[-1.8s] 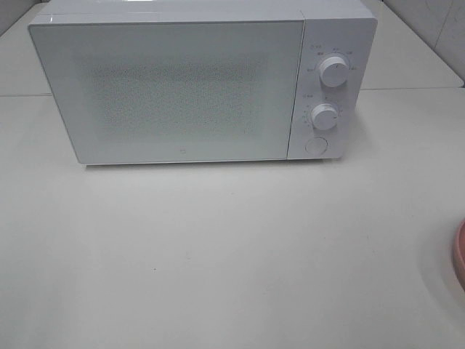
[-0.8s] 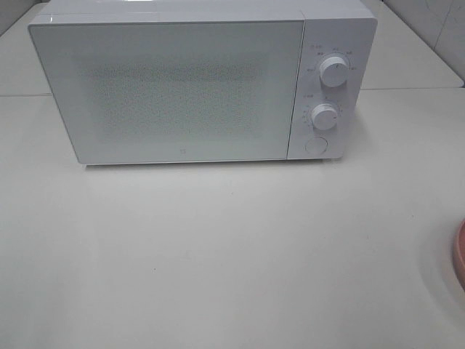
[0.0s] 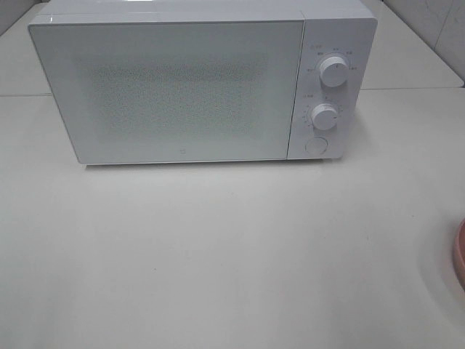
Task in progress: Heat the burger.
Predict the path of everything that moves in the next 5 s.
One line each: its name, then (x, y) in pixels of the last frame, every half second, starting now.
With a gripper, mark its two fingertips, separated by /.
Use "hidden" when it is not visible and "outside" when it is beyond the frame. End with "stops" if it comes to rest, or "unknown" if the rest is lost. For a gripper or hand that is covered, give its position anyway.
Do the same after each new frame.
black robot gripper: outside outside (424, 60)/(438, 91) (420, 67)/(416, 106) (385, 75)/(376, 117) (345, 103)/(335, 143) (322, 118)/(319, 150) (329, 121)/(336, 137) (345, 140)/(348, 147) (348, 154)/(351, 161) (337, 158)/(339, 164)

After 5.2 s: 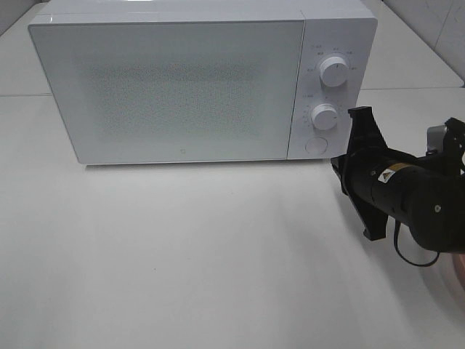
white microwave door: (174, 93) (174, 93) (174, 93) (174, 93) (174, 93) (174, 93) (154, 135) (111, 159) (100, 164) stops
black robot gripper: (332, 160)/(334, 165) (324, 157)/(325, 162) (323, 147)/(325, 151) (318, 145)/(320, 150) (313, 142)/(315, 147) (309, 142)/(310, 147) (307, 144)/(308, 148) (309, 142)/(310, 147) (311, 142)/(312, 146) (305, 133)/(307, 138) (313, 129)/(324, 146)

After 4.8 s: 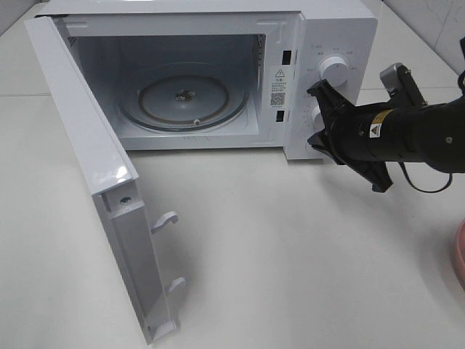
black robot gripper: (308, 139)/(310, 143) (320, 113)/(345, 149) (373, 175)/(416, 204) (406, 194)/(430, 232) (432, 204)/(445, 251) (441, 210)/(451, 259) (432, 229)/(440, 274) (415, 245)/(425, 286) (406, 250)/(422, 285) (411, 255)/(445, 281) (413, 262)/(463, 284)

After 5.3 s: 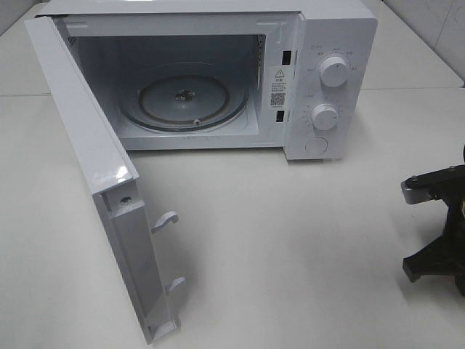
pink plate: hidden hidden hidden hidden hidden (464, 200) (463, 195) (460, 190) (458, 185) (406, 175) (351, 167)
burger: hidden hidden hidden hidden hidden hidden hidden hidden (464, 148) (406, 137) (341, 129)
black robot gripper: (408, 269)/(462, 289) (402, 278)/(462, 289) (421, 262)/(464, 266) (440, 256)/(464, 248) (439, 260)/(464, 240) (464, 233)/(464, 244) (464, 225)/(464, 236) (464, 218)/(464, 229) (464, 211)/(464, 222) (438, 199)/(438, 210) (392, 191)/(392, 202)

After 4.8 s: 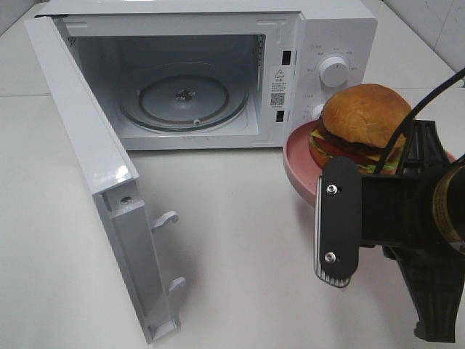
pink plate: (369, 169) (326, 166) (292, 170) (262, 164) (254, 146) (250, 129) (249, 140) (242, 152) (231, 153) (238, 155) (222, 147)
burger: (362, 132) (314, 127) (277, 129) (245, 123) (237, 106) (233, 90) (229, 102) (220, 117) (209, 119) (219, 122) (207, 116)
black robot gripper: (407, 193)/(407, 204) (373, 190)/(373, 202) (345, 193)/(346, 205) (318, 188)/(319, 201) (308, 172)/(310, 185) (298, 166)/(302, 178) (296, 176)/(302, 188) (288, 186)/(295, 197) (275, 188)/(283, 199) (276, 185)/(281, 195) (263, 167)/(265, 177)

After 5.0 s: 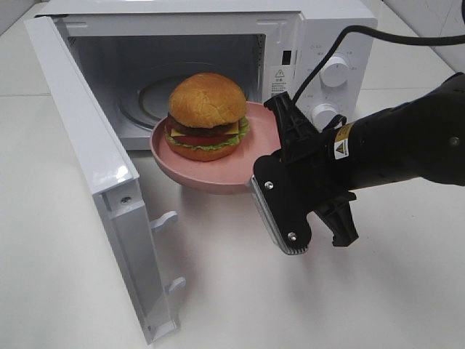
pink plate: (222, 147) (206, 133) (195, 127) (187, 118) (183, 113) (180, 108) (174, 98) (170, 94) (170, 94) stops
burger: (207, 116) (193, 103) (185, 99) (179, 91) (177, 87) (175, 84) (171, 74) stops
black robot gripper: (263, 167)/(265, 177) (244, 149)/(246, 159) (230, 140)/(232, 151) (221, 130)/(223, 140) (215, 124)/(217, 134) (210, 118)/(212, 127) (200, 106)/(203, 115) (194, 102)/(196, 110) (192, 103)/(195, 112) (192, 105)/(194, 115) (192, 107)/(194, 118)

